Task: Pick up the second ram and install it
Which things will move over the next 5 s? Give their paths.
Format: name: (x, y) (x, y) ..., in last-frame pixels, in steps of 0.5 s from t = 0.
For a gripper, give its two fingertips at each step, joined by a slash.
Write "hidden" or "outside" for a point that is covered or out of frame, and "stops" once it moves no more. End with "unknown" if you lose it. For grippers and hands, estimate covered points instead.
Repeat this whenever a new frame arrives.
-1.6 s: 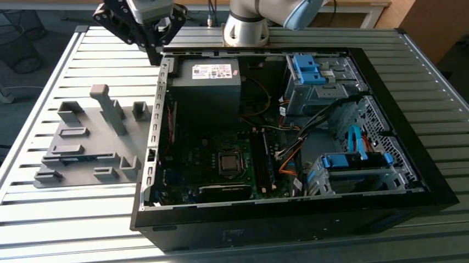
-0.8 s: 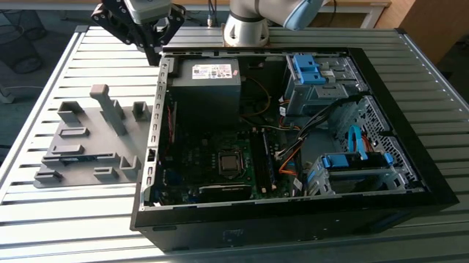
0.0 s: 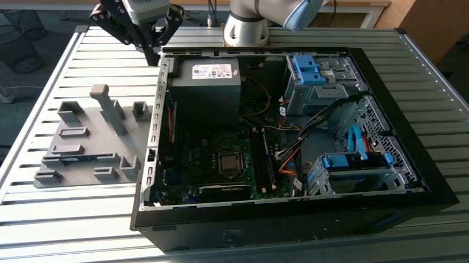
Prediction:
gripper: (156, 65)/(156, 65) (155, 65)/(155, 65) (154, 65)/(154, 65) (153, 65)/(153, 65) (151, 65)/(151, 65) (150, 65)/(149, 65) (148, 66)/(148, 66) (146, 66)/(146, 66) (145, 66)/(145, 66) stops

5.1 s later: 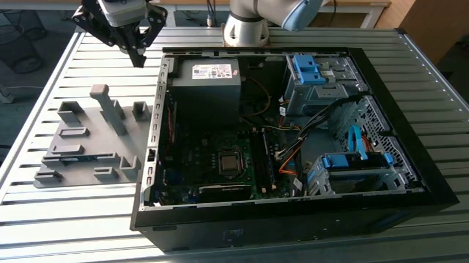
gripper: (142, 66)/(142, 66) (141, 66)/(140, 66) (139, 66)/(139, 66) (138, 67)/(138, 67) (137, 67)/(137, 67) (136, 67)/(135, 67) (134, 67)/(134, 67) (133, 67)/(133, 67) (132, 67)/(131, 67) stops

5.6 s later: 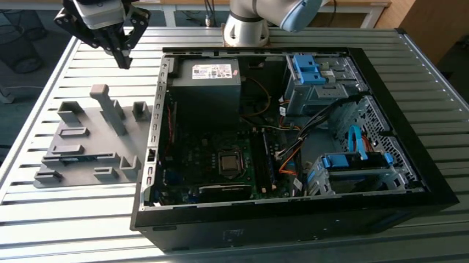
gripper: (128, 68)/(128, 68) (128, 68)/(128, 68) (127, 68)/(127, 68) (123, 68)/(123, 68) (121, 69)/(121, 69) (119, 69)/(119, 69) (114, 70)/(114, 70) (110, 71)/(110, 71) (105, 71)/(105, 71) (103, 72)/(102, 71) (98, 73)/(97, 73)

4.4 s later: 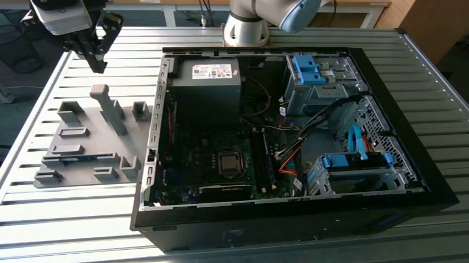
gripper: (103, 71)/(103, 71) (99, 73)/(98, 73) (94, 75)/(94, 75) (89, 77)/(88, 77) (84, 79)/(83, 79) (79, 80)/(79, 80) (73, 82)/(73, 82) (66, 85)/(66, 85) (60, 86)/(60, 86) (53, 87)/(53, 87) (45, 87)/(44, 87)

